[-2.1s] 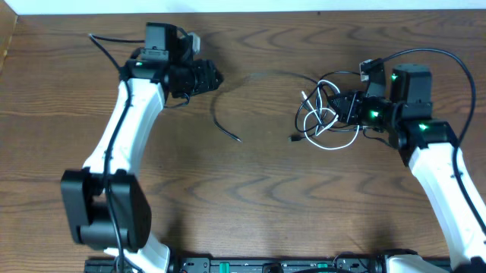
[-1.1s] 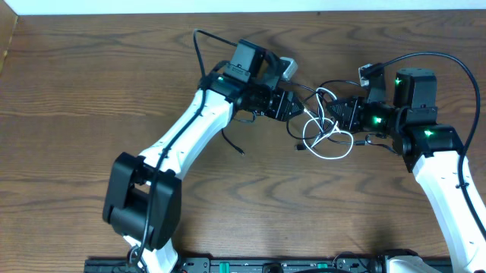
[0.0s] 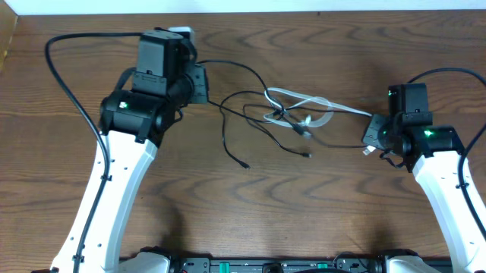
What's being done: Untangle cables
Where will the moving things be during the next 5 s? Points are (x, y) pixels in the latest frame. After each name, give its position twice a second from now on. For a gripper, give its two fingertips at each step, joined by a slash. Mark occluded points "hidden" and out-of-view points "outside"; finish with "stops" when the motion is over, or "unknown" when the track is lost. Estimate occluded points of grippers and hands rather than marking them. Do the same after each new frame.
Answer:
white cable: (313, 109) (303, 120) (286, 131) (260, 127) (260, 127) (265, 127) (267, 128) (266, 130) (267, 130) (277, 129) (294, 129)
black cable: (246, 105) (231, 113) (220, 114) (235, 86) (232, 78) (226, 74) (221, 73) (216, 76) (216, 77) (220, 91) (227, 110)
kinked black cable: (302, 126) (299, 124) (292, 125) (281, 120) (281, 125) (283, 130) (284, 133) (284, 133) (287, 133) (301, 121) (322, 104)
robot's left gripper: (195, 71)/(196, 71) (168, 67)/(169, 67) (175, 66)/(177, 65) (217, 8)/(218, 9) outside outside outside outside outside (197, 4)/(198, 3) (172, 53)/(173, 53)
robot's right gripper: (380, 133)/(380, 133) (417, 148)/(417, 148) (372, 119)/(379, 121) (334, 97)/(356, 101) (295, 106)/(315, 101) (259, 125)/(273, 120) (256, 147)/(261, 145) (263, 128)/(275, 122) (248, 163)/(255, 154) (278, 115)/(278, 115) (354, 59)/(354, 59)

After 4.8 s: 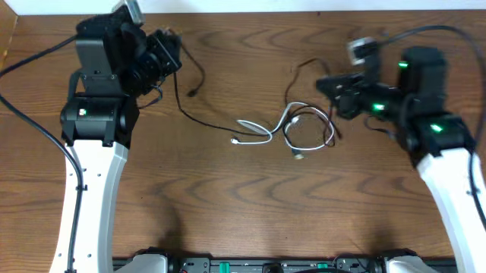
white cable: (287, 129) (302, 128) (316, 127) (325, 127) (325, 128) (315, 125) (289, 124) (290, 121) (286, 123) (283, 124) (281, 125)
black cable: (223, 108) (231, 112) (240, 116) (243, 116) (241, 113) stops
kinked black cable: (313, 108) (333, 100) (353, 91) (365, 88) (364, 92) (372, 86) (410, 75) (419, 73) (410, 67) (401, 62) (413, 67)
robot's left gripper: (179, 37)/(180, 36) (173, 71)/(174, 71) (180, 85)/(204, 83) (258, 91)/(277, 105) (322, 104)/(335, 122) (309, 119)/(309, 120) (253, 120)/(254, 120) stops
robot's right gripper: (316, 83)/(316, 83) (393, 29)/(393, 29) (380, 34)/(380, 34) (374, 46)/(374, 46) (371, 55)/(371, 55) (376, 47)/(376, 47) outside outside outside outside outside

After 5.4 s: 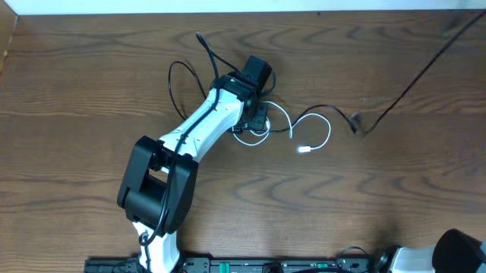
white cable: (279, 126) (279, 126) (279, 125) (279, 125) (280, 123) (272, 109) (280, 87) (281, 86) (280, 87) (297, 75) (322, 49)
kinked black cable: (422, 71) (474, 79) (477, 97) (480, 109) (478, 99) (478, 99) (478, 99) hidden hidden (478, 99) hidden
robot's left gripper: (252, 120)/(253, 120) (252, 119)/(253, 120) (253, 116)/(255, 116) (254, 115)/(255, 115) (259, 116)/(260, 116) (269, 71)/(271, 72) (278, 46)/(279, 47) (302, 35)/(303, 35) (306, 28)/(307, 28) (305, 23)/(306, 24) (301, 26)/(307, 28)
robot's right gripper: outside outside outside outside (454, 17)/(481, 40) (347, 48)/(370, 46) (313, 62)/(321, 43) (309, 57)/(314, 21) (294, 71)/(298, 29) (281, 55)/(282, 44) (304, 22)/(304, 22)

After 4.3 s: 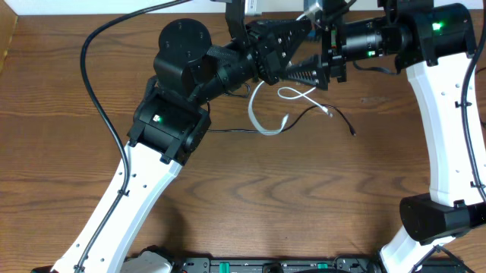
white cable: (287, 85) (312, 59) (338, 33) (405, 27) (430, 44) (419, 35) (424, 33) stops
robot's left gripper: (306, 24)/(307, 25) (304, 24)/(305, 24) (287, 39)/(299, 40) (272, 58)/(285, 60) (271, 60)/(285, 62) (272, 61)/(286, 63) (249, 86)/(263, 88) (209, 101)/(224, 101) (179, 103)/(195, 103) (172, 105)/(188, 105) (190, 117)/(191, 116)
robot's right gripper: (280, 72)/(282, 38) (297, 33)/(297, 33) outside outside outside (440, 8)/(459, 35) (404, 35)/(417, 63) (349, 51)/(375, 67) (335, 58)/(365, 68) stops

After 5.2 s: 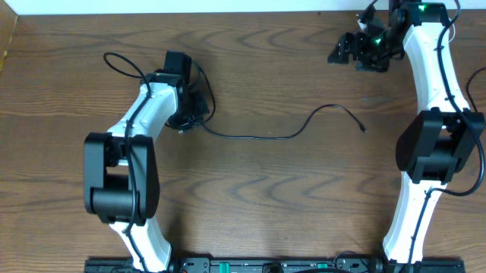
black cable: (251, 114) (257, 111) (258, 111) (259, 110) (262, 104) (265, 99) (261, 96) (257, 96) (257, 96) (253, 99) (289, 89)
robot's left gripper: (199, 117)/(200, 116) (215, 65)/(216, 65) (194, 88)/(203, 81) (190, 103)/(200, 98) (216, 88)/(217, 88) (229, 63)/(229, 62) (229, 50)/(229, 49) (223, 49)/(223, 48) (219, 54)/(219, 53) (225, 57)/(225, 56) (225, 61)/(226, 53)
robot's right gripper: (330, 59)/(355, 66) (310, 49)/(335, 36) (288, 72)/(304, 49) (289, 75)/(308, 52) (290, 75)/(308, 52) (277, 95)/(289, 66) (254, 105)/(265, 77) (246, 86)/(246, 86) (251, 106)/(262, 84) (236, 113)/(240, 93) (248, 71)/(248, 71)

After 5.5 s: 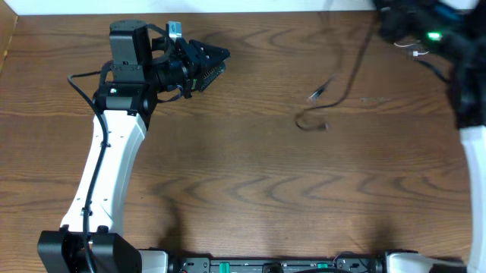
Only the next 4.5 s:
black cable: (336, 76) (419, 100) (459, 143) (465, 157) (465, 126) (465, 118) hidden hidden hidden (465, 118)
robot's left gripper: (225, 62)/(228, 53) (224, 62)/(228, 54) (224, 62)/(228, 54) (224, 62)/(228, 53) (222, 62)/(227, 54) (181, 98)/(203, 72) (171, 101)/(195, 74) stops
robot's right gripper: outside outside outside outside outside (410, 76)/(444, 88) (348, 106)/(391, 104) (346, 115)/(389, 113) (353, 91)/(401, 73) (362, 132)/(414, 116)

